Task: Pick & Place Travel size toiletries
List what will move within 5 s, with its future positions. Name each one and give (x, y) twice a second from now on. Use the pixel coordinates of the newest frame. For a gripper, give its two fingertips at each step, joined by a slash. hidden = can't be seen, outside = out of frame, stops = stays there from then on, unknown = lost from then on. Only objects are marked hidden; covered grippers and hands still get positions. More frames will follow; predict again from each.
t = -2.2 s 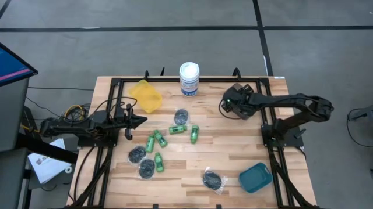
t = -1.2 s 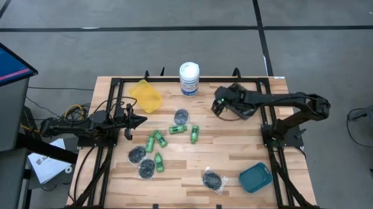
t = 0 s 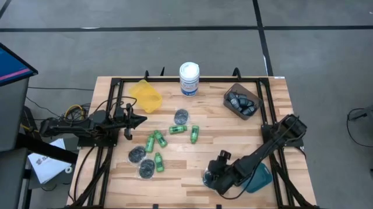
black round item in clear wrapper: (213, 181) (215, 175) (217, 169) (221, 155) (223, 150) (224, 150) (224, 150) (223, 149) (223, 146) (220, 146) (225, 148)
robot's right gripper: (210, 173)/(213, 163) (211, 171)/(212, 168) (211, 165)/(211, 165) (224, 150)/(224, 150) (231, 146)/(231, 145) (231, 153)/(235, 143) (235, 152)/(238, 143) (234, 154)/(236, 145) (235, 149)/(235, 149) (230, 147)/(230, 147) (236, 150)/(236, 150)

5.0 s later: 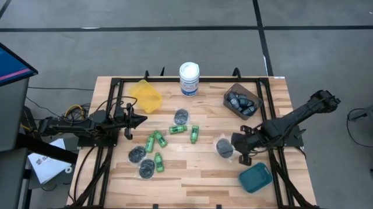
black round item in clear wrapper: (225, 148) (245, 161) (257, 170) (255, 174) (252, 177) (251, 179) stops
robot's right gripper: (236, 150)/(236, 150) (257, 161)/(257, 161) (270, 168)/(270, 168) (271, 169)/(271, 169) (264, 169)/(264, 169) (260, 173)/(260, 173) (259, 173)/(259, 173) (258, 172)/(257, 172) (259, 176)/(257, 170) (248, 177)/(248, 176) (247, 179)/(247, 179)

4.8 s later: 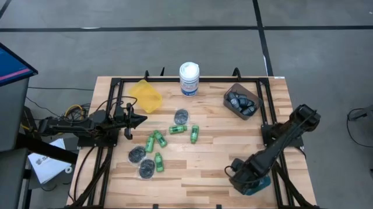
black round item in clear wrapper: (181, 117) (181, 117) (181, 117) (181, 117) (181, 117) (182, 116) (185, 115) (187, 114) (189, 111) (213, 132) (249, 171)
robot's right gripper: (248, 180)/(248, 180) (247, 179)/(247, 179) (241, 172)/(241, 172) (200, 143)/(201, 142) (190, 113)/(195, 106) (183, 115)/(188, 108) (185, 116)/(189, 110) (187, 114)/(187, 113) (190, 108)/(190, 108) (215, 130)/(215, 130) (243, 160)/(243, 160)

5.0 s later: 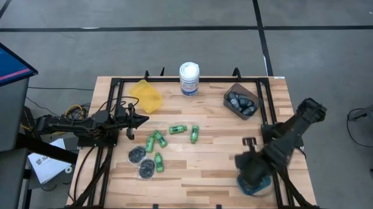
black round item in clear wrapper: (249, 171) (251, 181) stops
robot's right gripper: (243, 160)/(243, 160) (256, 176)/(256, 176) (253, 180)/(253, 180) (251, 181)/(251, 181) (249, 181)/(249, 181) (250, 181)/(250, 181) (252, 182)/(250, 179) (253, 180)/(253, 177) (214, 171)/(214, 171) (177, 164)/(176, 156) (152, 160)/(152, 149)

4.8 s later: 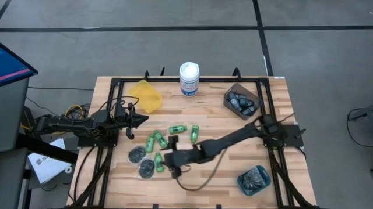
black round item in clear wrapper: (147, 169) (147, 169) (147, 169) (147, 169) (147, 169) (147, 169) (147, 169) (147, 169) (147, 168) (148, 167) (162, 164)
small green bottle: (159, 162) hidden hidden hidden hidden (187, 165) stops
small green bottle: (160, 139) (160, 139) (160, 138) (159, 136) (157, 134) stops
robot's right gripper: (161, 162)/(160, 151) (147, 167)/(145, 157) (146, 160)/(145, 151) (156, 161)/(154, 152) (167, 148)/(167, 140) (158, 161)/(155, 154) (153, 163)/(150, 154) (155, 166)/(151, 158) (155, 164)/(153, 158) (155, 161)/(155, 160) (164, 158)/(164, 158)

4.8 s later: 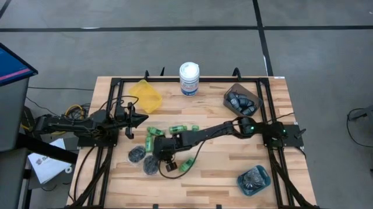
black round item in clear wrapper: (150, 165) (180, 162) (213, 162) (240, 169) (251, 180) stops
robot's right gripper: (158, 158)/(158, 158) (186, 157)/(186, 157) (217, 164)/(217, 164) (259, 169)/(259, 169) (261, 182)/(261, 182) (262, 186)/(262, 186) (262, 189)/(264, 187) (258, 186)/(261, 182) (254, 180)/(256, 176) (251, 182)/(252, 181) (252, 181)/(252, 180)

